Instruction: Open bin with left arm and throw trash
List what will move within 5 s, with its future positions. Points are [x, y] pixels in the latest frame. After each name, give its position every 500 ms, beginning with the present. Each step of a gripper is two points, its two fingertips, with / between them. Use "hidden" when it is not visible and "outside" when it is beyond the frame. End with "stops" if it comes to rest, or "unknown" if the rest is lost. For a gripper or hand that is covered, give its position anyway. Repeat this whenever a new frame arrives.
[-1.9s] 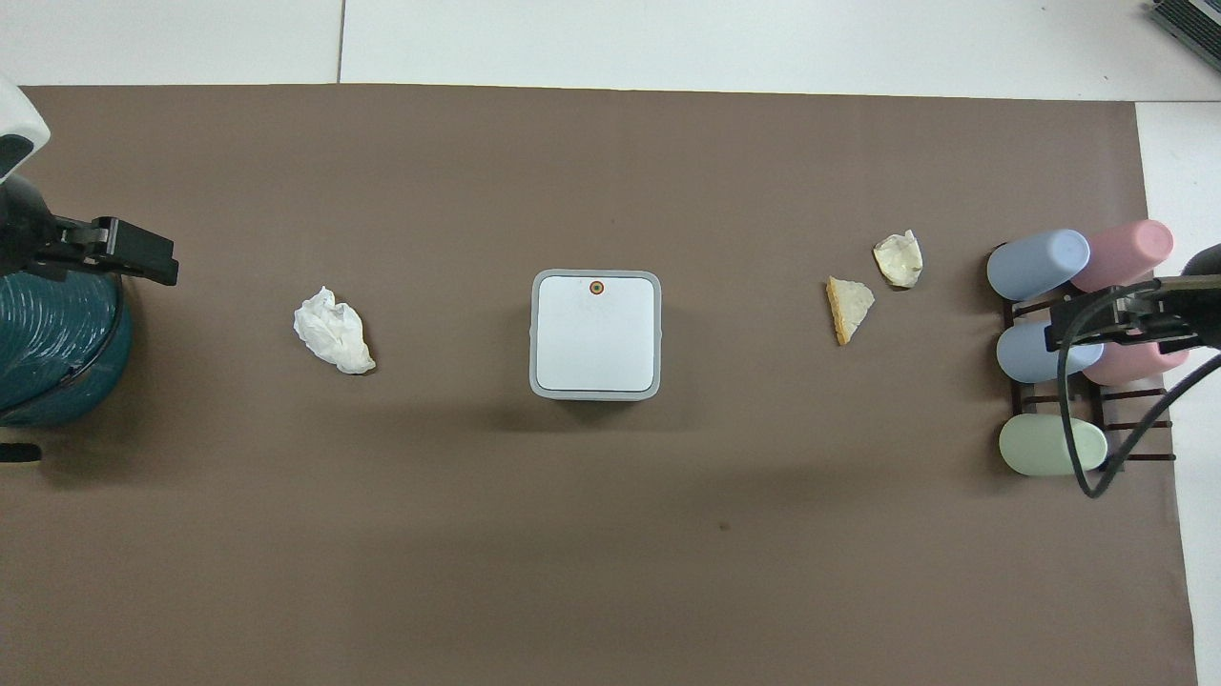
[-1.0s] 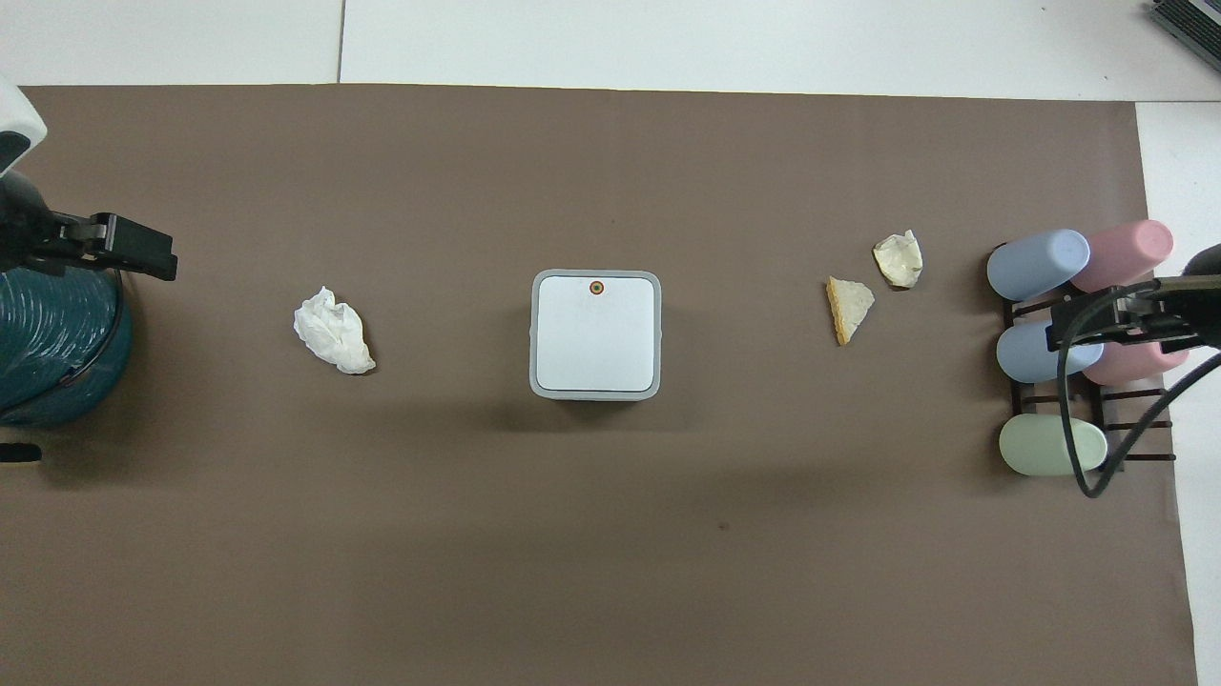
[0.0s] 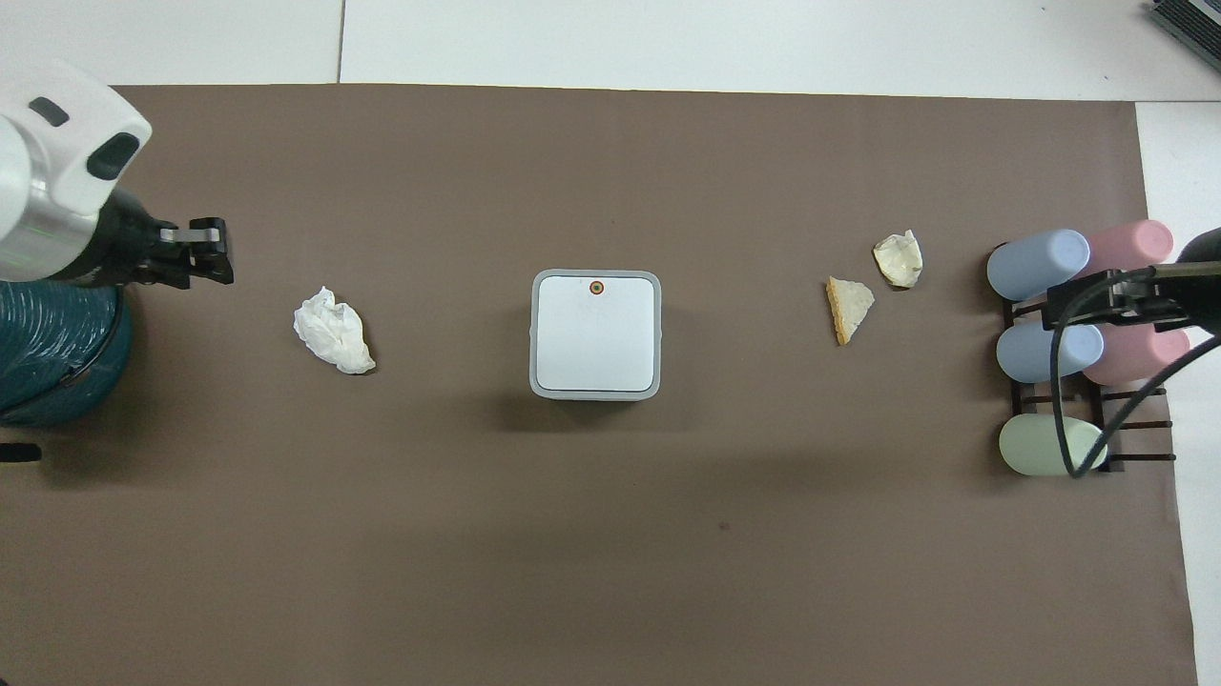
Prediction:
white bin lid: [595, 333] [595, 333] [595, 333] [595, 333] [595, 333] [595, 333] [595, 369] [595, 379] stops
small cream scrap: [899, 259] [899, 259] [899, 259] [899, 257] [903, 242] [918, 226] [919, 226] [869, 235] [640, 276] [603, 299] [578, 334]
robot's left gripper: [314, 286]/[312, 287] [468, 295]/[467, 296] [542, 271]/[541, 272] [579, 292]/[578, 293] [596, 307]/[595, 308] [598, 307]/[597, 307] [497, 255]/[496, 256] [383, 220]/[340, 243] [320, 242]/[247, 252] [350, 308]/[284, 313] [356, 318]/[291, 322]
robot's right gripper: [1100, 283]/[1005, 282] [980, 238]/[906, 245] [940, 252]/[875, 267] [915, 268]/[869, 280] [896, 263]/[890, 264] [912, 242]/[907, 242] [911, 249]/[905, 249] [737, 265]/[731, 264] [626, 295]/[620, 293] [595, 326]/[585, 323] [622, 334]/[561, 313]

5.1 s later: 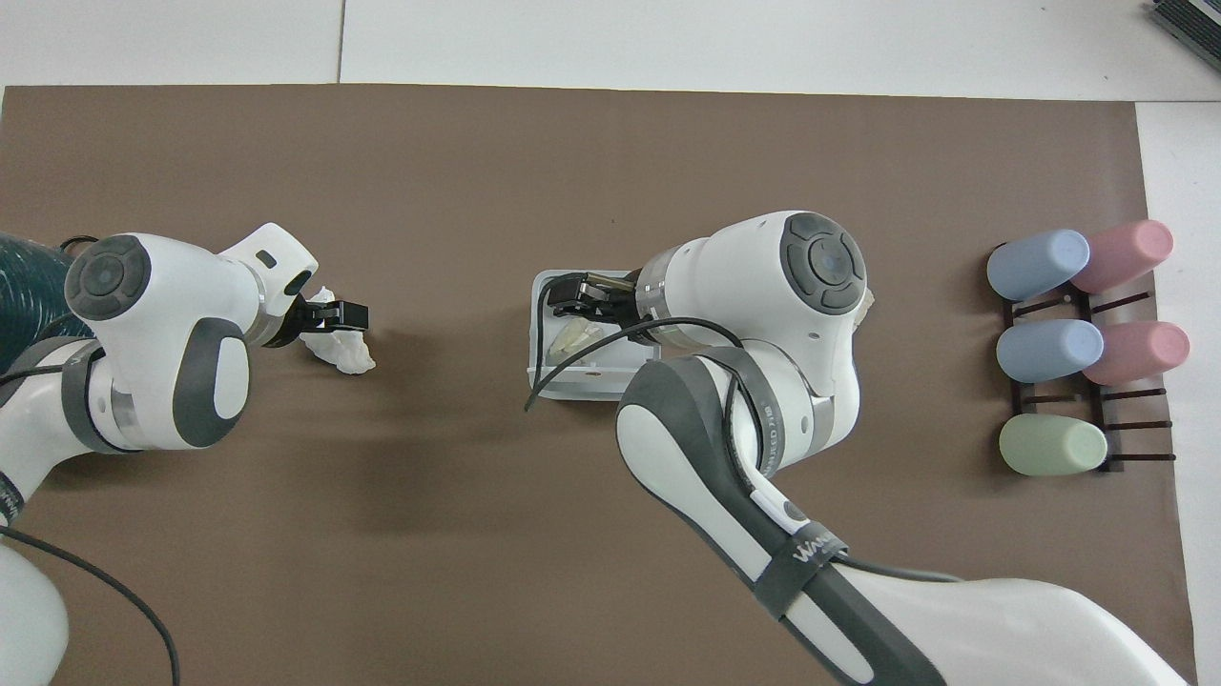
crumpled white tissue: [334, 332] [334, 332] [327, 323] [354, 278] [520, 302] [585, 329] [610, 341] stops
triangular bread piece: [847, 309] hidden [847, 309] [847, 309] [845, 309] [853, 295] [876, 276] [827, 244] [662, 262] [580, 305] [575, 323]
robot's left gripper: [356, 317]/[291, 322] [359, 327]/[299, 334] [336, 321]/[328, 322] [360, 278]/[356, 279] [509, 286]/[505, 288] [602, 308]/[589, 313] [619, 277]/[550, 307] [452, 233]/[369, 267] [150, 261]/[39, 279] [181, 303]/[72, 314] [178, 303]/[68, 315]
robot's right gripper: [632, 326]/[564, 303] [814, 265]/[740, 247] [886, 316]/[814, 310] [879, 326]/[814, 317] [865, 326]/[818, 319] [849, 322]/[835, 319] [881, 297]/[873, 295] [819, 272]/[810, 270] [652, 289]/[644, 285] [571, 322]/[563, 318] [586, 332]/[550, 315]

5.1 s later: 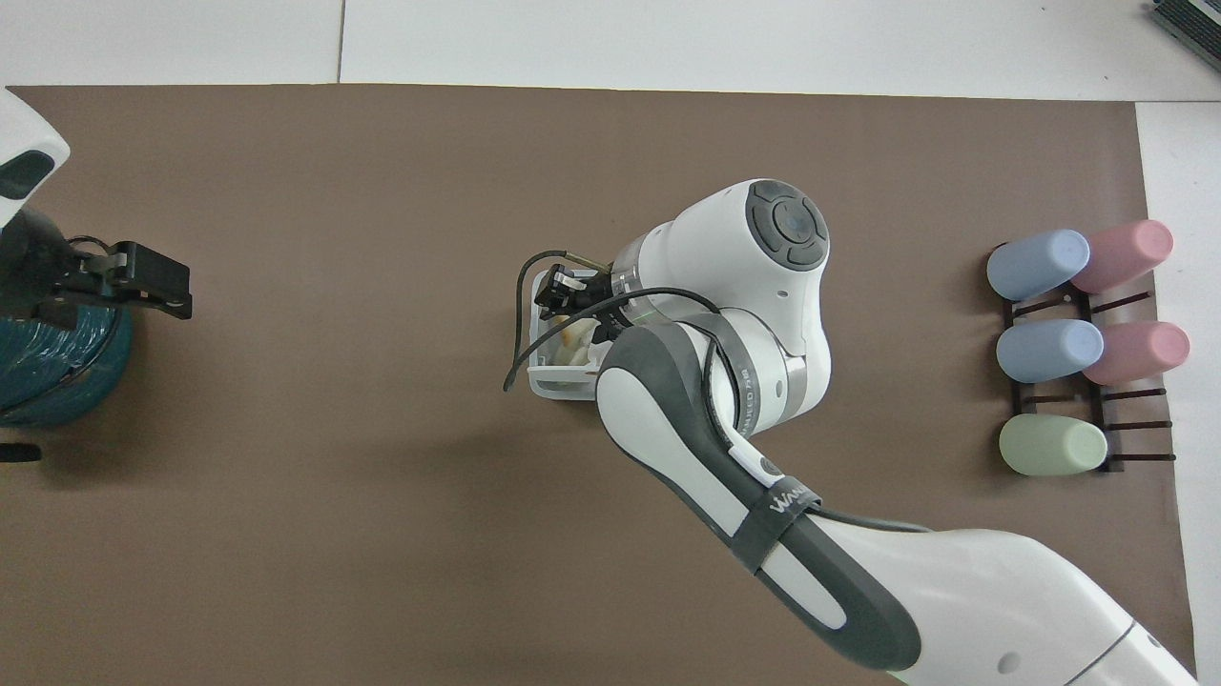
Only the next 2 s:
robot's left gripper: [178, 303]/[68, 315] [179, 273]/[70, 285] stops
robot's right gripper: [593, 333]/[547, 312] [691, 274]/[618, 252] [903, 220]/[819, 208] [1108, 263]/[1006, 253] [1171, 314]/[1065, 306]

